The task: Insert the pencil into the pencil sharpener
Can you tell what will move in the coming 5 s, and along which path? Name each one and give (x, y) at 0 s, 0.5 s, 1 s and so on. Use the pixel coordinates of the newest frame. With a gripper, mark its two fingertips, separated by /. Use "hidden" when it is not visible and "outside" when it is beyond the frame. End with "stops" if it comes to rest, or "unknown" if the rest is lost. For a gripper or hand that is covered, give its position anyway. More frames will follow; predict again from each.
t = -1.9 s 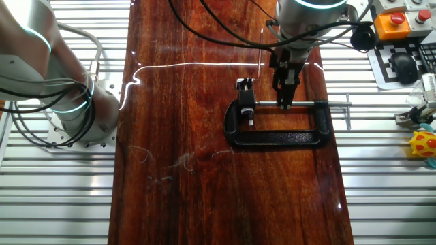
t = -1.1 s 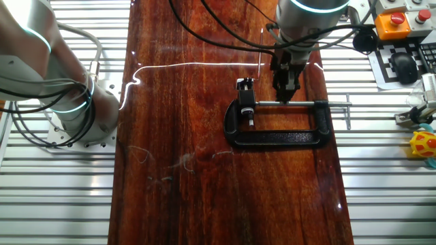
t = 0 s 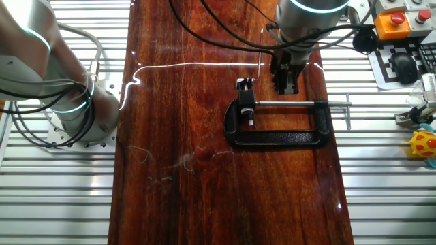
gripper: (277, 89)/(277, 89) (277, 89)/(277, 89) (277, 89)/(277, 89) (276, 89)/(276, 89) (276, 86)/(276, 86) (277, 80)/(277, 80) (278, 80)/(278, 80) (278, 80)/(278, 80) (278, 67)/(278, 67) (277, 64)/(277, 64) (277, 62)/(277, 62)

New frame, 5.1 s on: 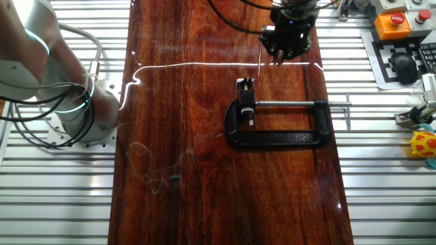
gripper: (277, 61)/(277, 61) (271, 48)/(282, 51) (270, 47)/(283, 50) (273, 45)/(279, 47) (265, 39)/(278, 41) (264, 38)/(277, 40) (265, 39)/(272, 40) (263, 45)/(269, 45) stops

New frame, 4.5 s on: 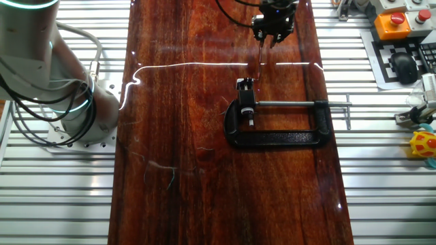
thin red pencil: (260, 54) (260, 54) (260, 54) (260, 54) (261, 54) (261, 54) (259, 49) (255, 45) (250, 44) (251, 44) (243, 45)
gripper: (263, 46)/(269, 47) (262, 46)/(268, 47) (260, 49)/(266, 50) (259, 49)/(265, 49) (258, 49)/(264, 49) (260, 48)/(261, 49) (259, 45)/(261, 45) (256, 39)/(258, 40) (249, 38)/(251, 38) (250, 38)/(251, 38) (244, 38)/(245, 38)

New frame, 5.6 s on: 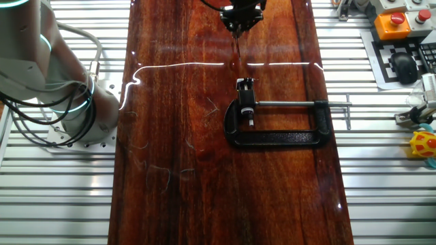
thin red pencil: (238, 43) (237, 43) (237, 43) (238, 46) (240, 50) (241, 53) (241, 55) stops
gripper: (235, 36)/(236, 36) (235, 36)/(236, 37) (235, 37)/(237, 37) (235, 39)/(236, 39) (235, 43)/(237, 42) (237, 47)/(239, 46) (237, 48)/(239, 48) (237, 50)/(239, 49) stops

